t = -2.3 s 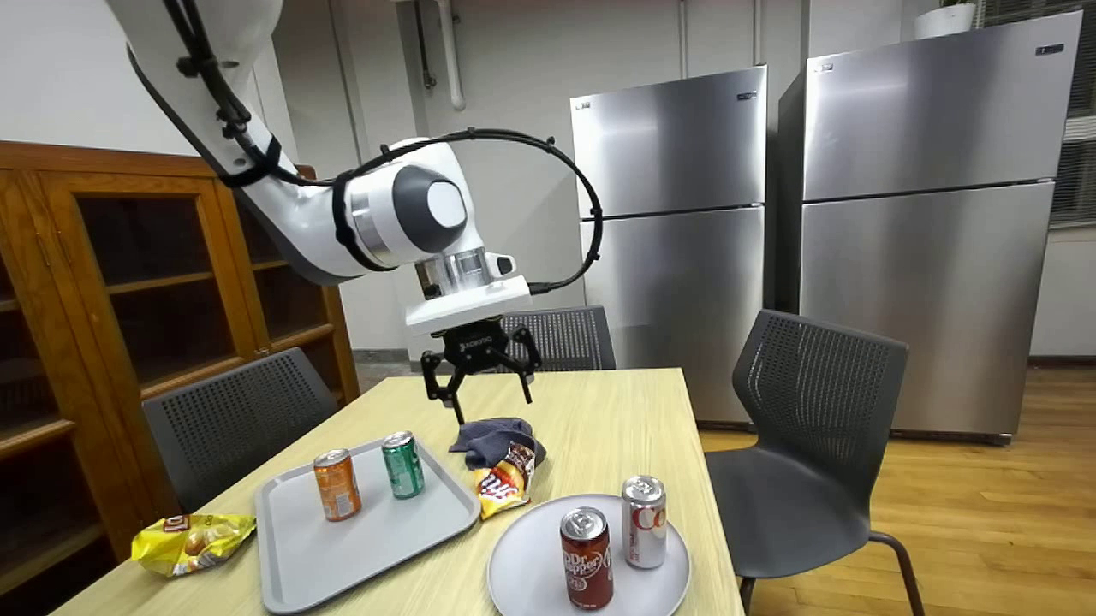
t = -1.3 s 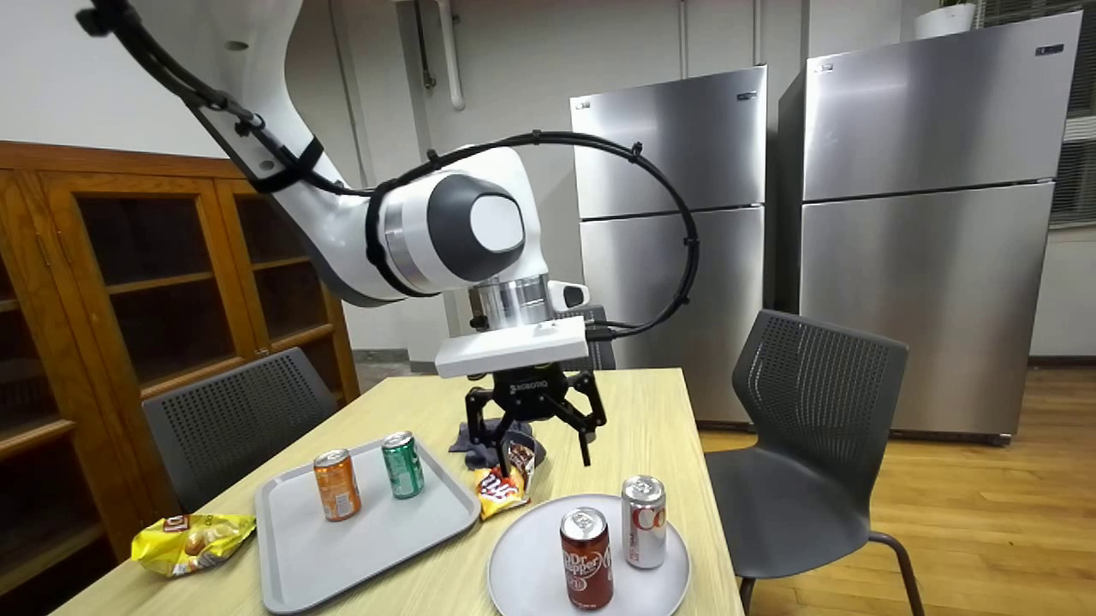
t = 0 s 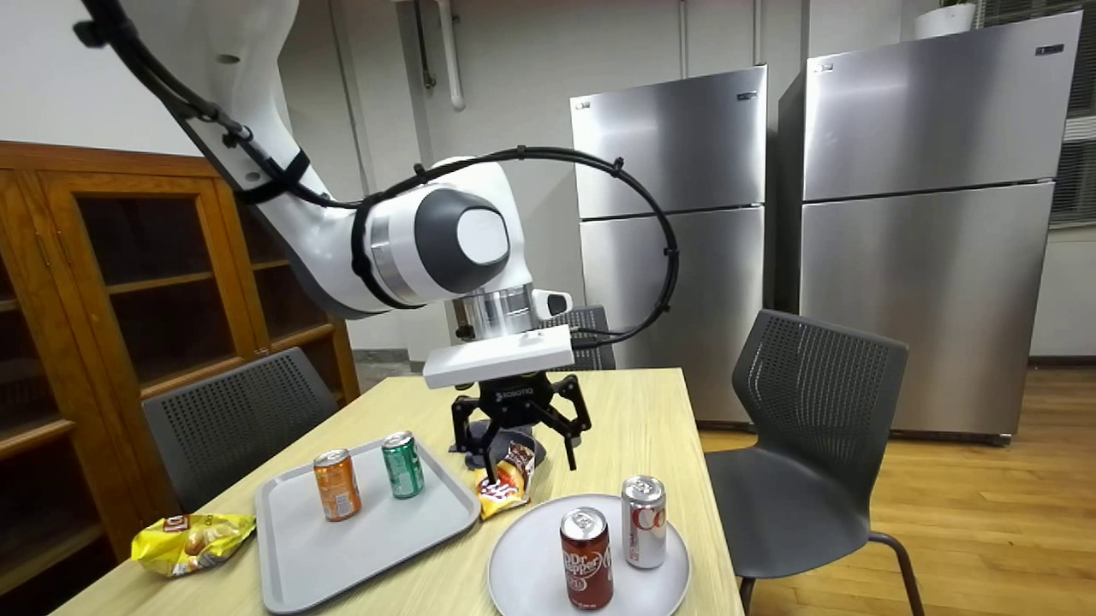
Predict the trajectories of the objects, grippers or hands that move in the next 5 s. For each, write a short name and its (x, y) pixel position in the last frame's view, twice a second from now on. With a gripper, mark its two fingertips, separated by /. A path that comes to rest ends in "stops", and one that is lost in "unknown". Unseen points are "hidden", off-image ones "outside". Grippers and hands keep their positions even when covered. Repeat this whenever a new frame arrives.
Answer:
dark red Dr Pepper can: (586, 558) (586, 558) (586, 558) (586, 558) (586, 558) (586, 558) (586, 558) (588, 557) (572, 544) (545, 527) (519, 509)
gripper: (571, 466)/(498, 482) (575, 478)/(502, 493) (603, 500)/(528, 512) (613, 512)/(539, 521) (618, 518)/(545, 527) (618, 530)/(546, 539) (621, 536)/(549, 545) (612, 543)/(565, 549) (612, 541)/(564, 548) (593, 520)/(547, 532) (545, 492)/(502, 507)

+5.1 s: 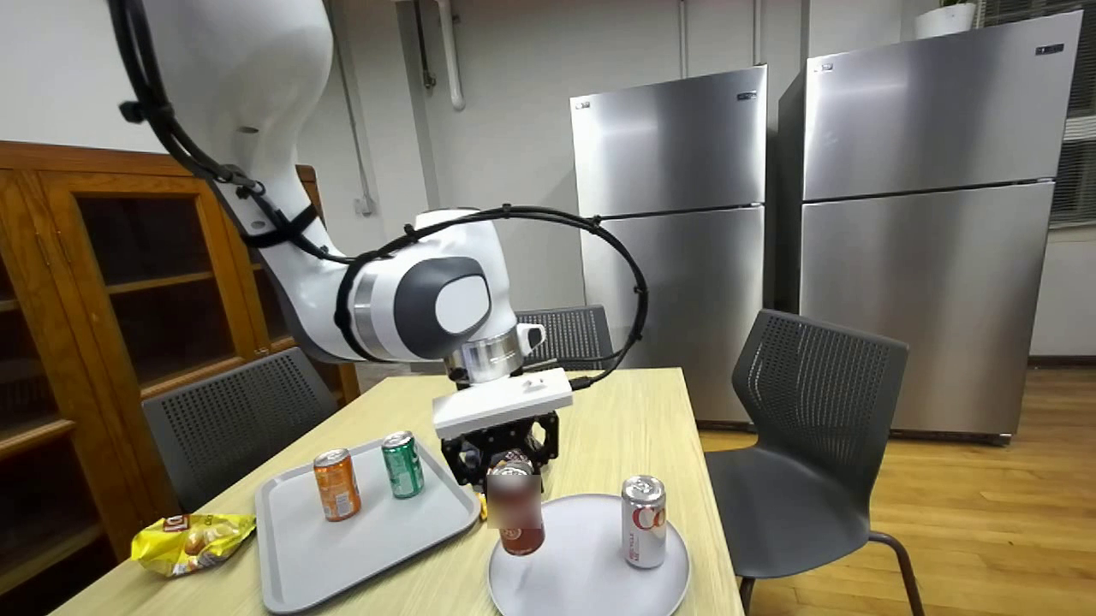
dark red Dr Pepper can: (515, 506) (452, 497) (394, 491) (350, 493) (332, 501) (329, 516) (327, 527) (327, 533) stops
gripper: (537, 490)/(494, 505) (473, 477)/(431, 494) (411, 471)/(369, 489) (372, 474)/(328, 492) (354, 483)/(310, 501) (350, 496)/(306, 515) (348, 505)/(304, 525) (346, 507)/(302, 529) (345, 510)/(300, 533) (355, 498)/(289, 532) (363, 474)/(298, 507)

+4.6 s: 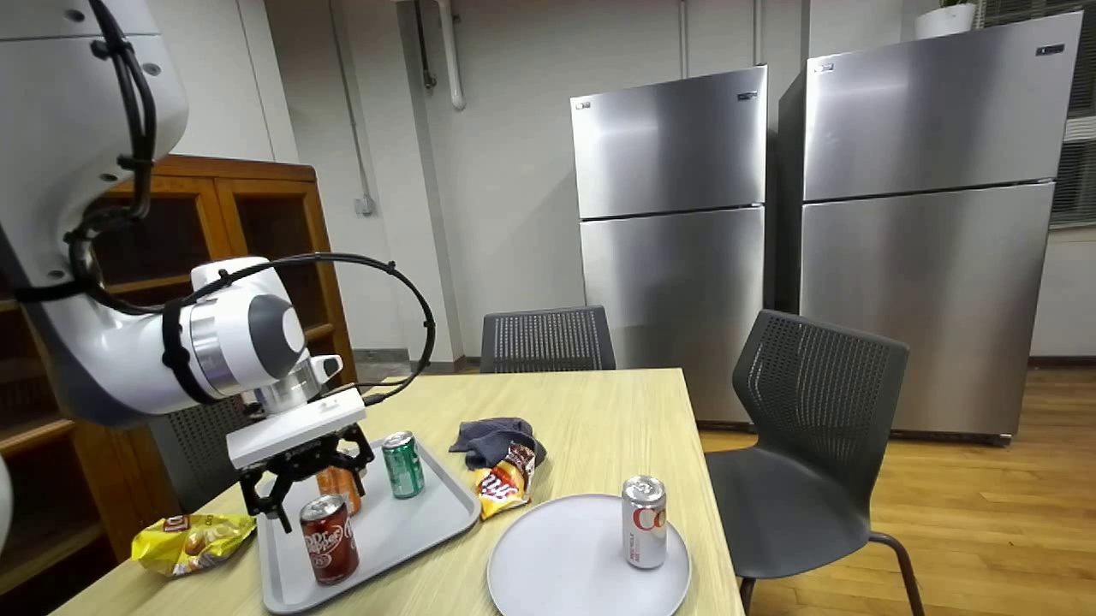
gripper: (357, 493)/(292, 527) (364, 470)/(298, 503) (410, 445)/(345, 474) (495, 447)/(429, 468) (567, 454)/(497, 468) (616, 467)/(544, 473) (618, 468)/(546, 475) (619, 478)/(548, 481) (626, 495)/(561, 482) (640, 503)/(580, 481) (664, 511)/(605, 488)

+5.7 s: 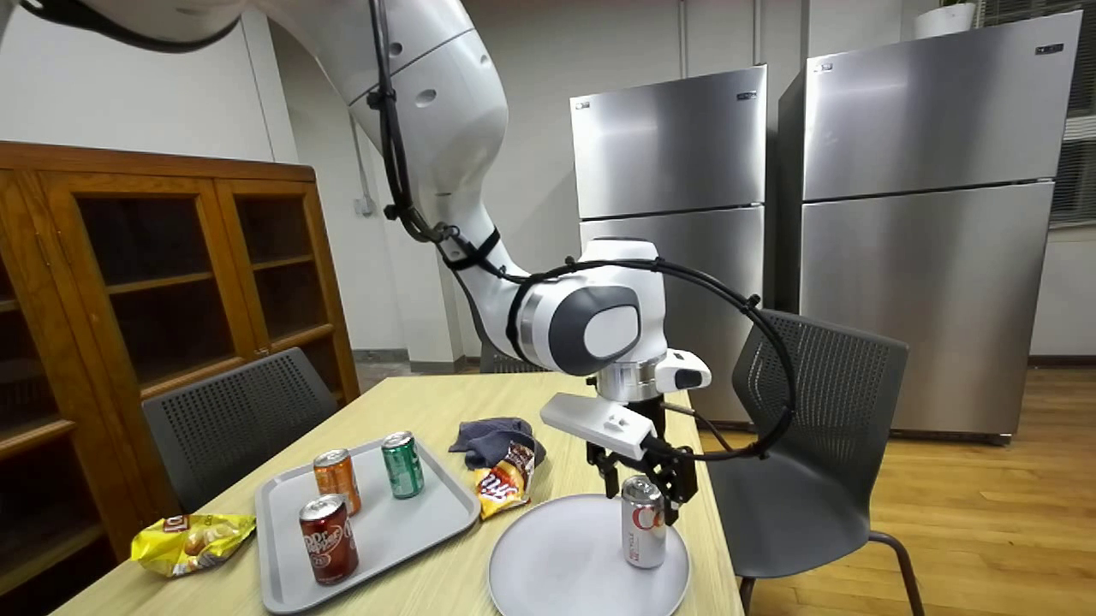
silver Diet Coke can: (644, 522) (638, 520) (614, 505) (569, 480) (514, 463) (466, 462) (430, 469) (413, 486) (408, 497) stops
gripper: (672, 521)/(614, 499) (658, 522)/(620, 507) (639, 515)/(599, 503) (592, 473)/(552, 468) (529, 455)/(490, 454) (485, 453)/(446, 454) (445, 460)/(406, 463) (432, 479)/(393, 482) (426, 488)/(388, 491) stops

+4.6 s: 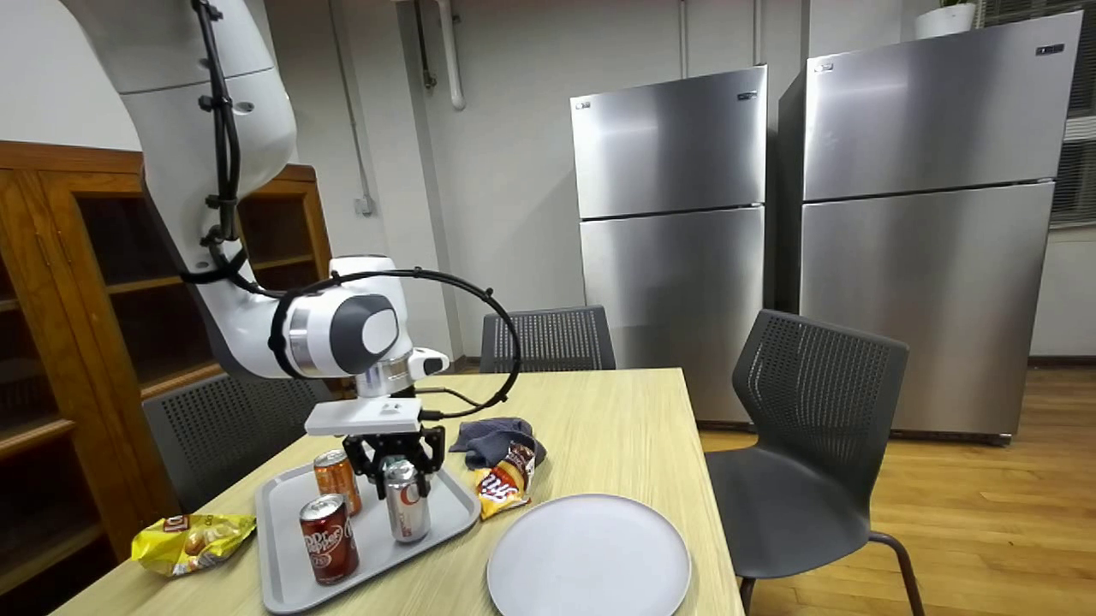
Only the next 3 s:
gripper: (425, 492)/(386, 496) (423, 490)/(385, 494) (424, 489)/(378, 495) (436, 471)/(379, 479) (433, 444)/(375, 453) (440, 419)/(379, 429) (443, 415)/(378, 424)

